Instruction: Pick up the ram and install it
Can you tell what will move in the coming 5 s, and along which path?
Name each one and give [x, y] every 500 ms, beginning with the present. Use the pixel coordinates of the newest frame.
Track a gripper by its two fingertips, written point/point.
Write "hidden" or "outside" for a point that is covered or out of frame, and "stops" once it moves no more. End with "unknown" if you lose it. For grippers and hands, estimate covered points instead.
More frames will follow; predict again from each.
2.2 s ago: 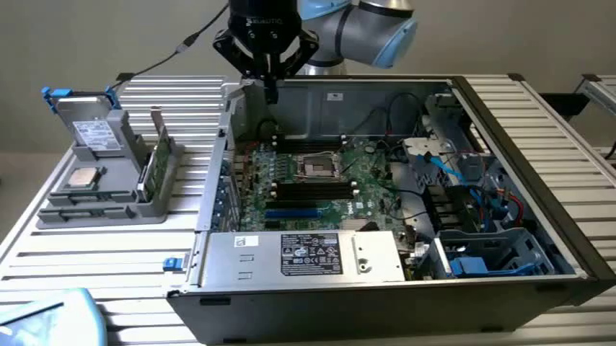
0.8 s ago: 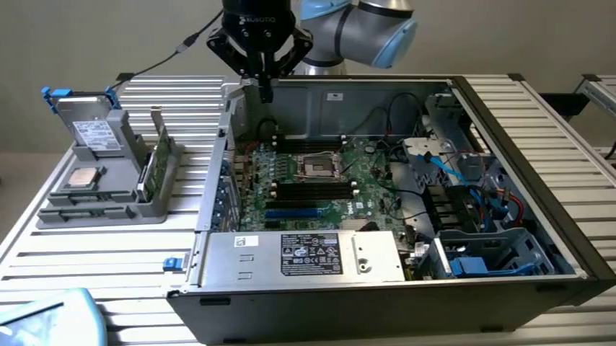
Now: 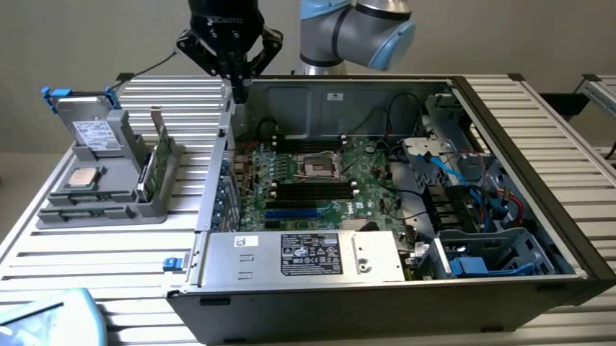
gripper: [241, 98]/[241, 98] [225, 98]/[225, 98] [210, 99]/[210, 99] [195, 101]/[195, 101] [180, 104]/[180, 104] [166, 107]/[166, 107] [151, 110]/[151, 110] [137, 113]/[137, 113] [122, 116]/[122, 116] [107, 119]/[107, 119] [92, 121]/[92, 121]

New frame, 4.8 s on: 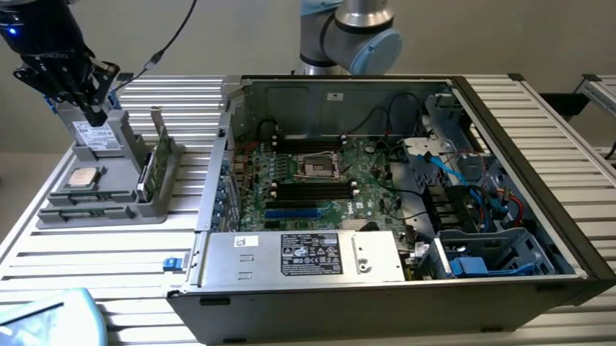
gripper: [98, 120]/[98, 120] [83, 122]/[82, 122] [68, 129]/[68, 129] [65, 136]/[65, 136] stops

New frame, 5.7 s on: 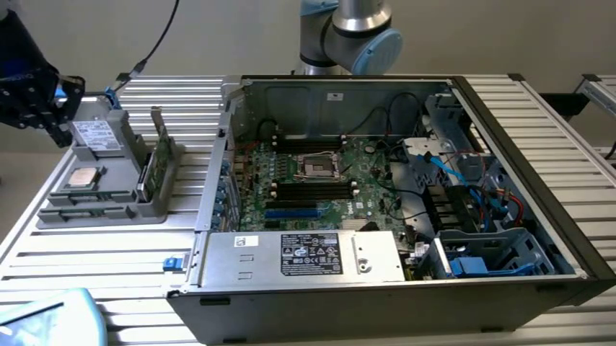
gripper: [64, 140]/[64, 140] [64, 141]/[64, 141] [65, 142]/[65, 142] [66, 143]/[65, 144] [66, 145]/[66, 145] [67, 147]/[67, 147] [68, 148]/[68, 149] [69, 150]/[68, 150] [69, 152]/[69, 152] stops

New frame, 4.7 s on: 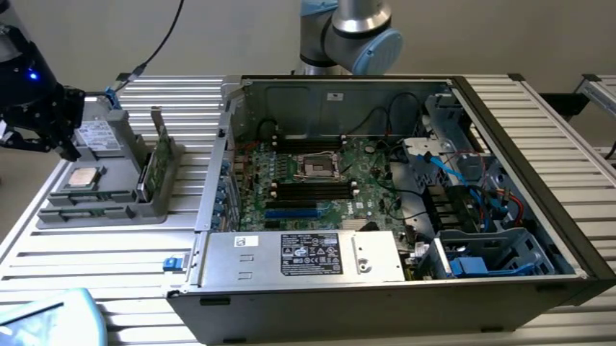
gripper: [70, 155]/[70, 156] [70, 158]/[70, 158] [71, 160]/[71, 160] [71, 163]/[71, 163] [71, 165]/[71, 165] [71, 166]/[71, 167] [69, 168]/[69, 168] [69, 168]/[68, 169] [71, 164]/[66, 174] [71, 166]/[66, 176] [71, 172]/[67, 182]

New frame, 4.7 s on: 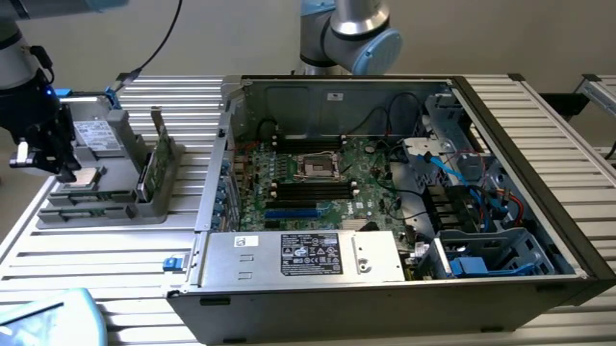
gripper: [71, 168]/[66, 178] [72, 174]/[67, 184] [73, 180]/[69, 190] [75, 186]/[71, 196] [76, 192]/[72, 202] [79, 198]/[75, 208] [83, 202]/[80, 212] [88, 205]/[84, 216] stops

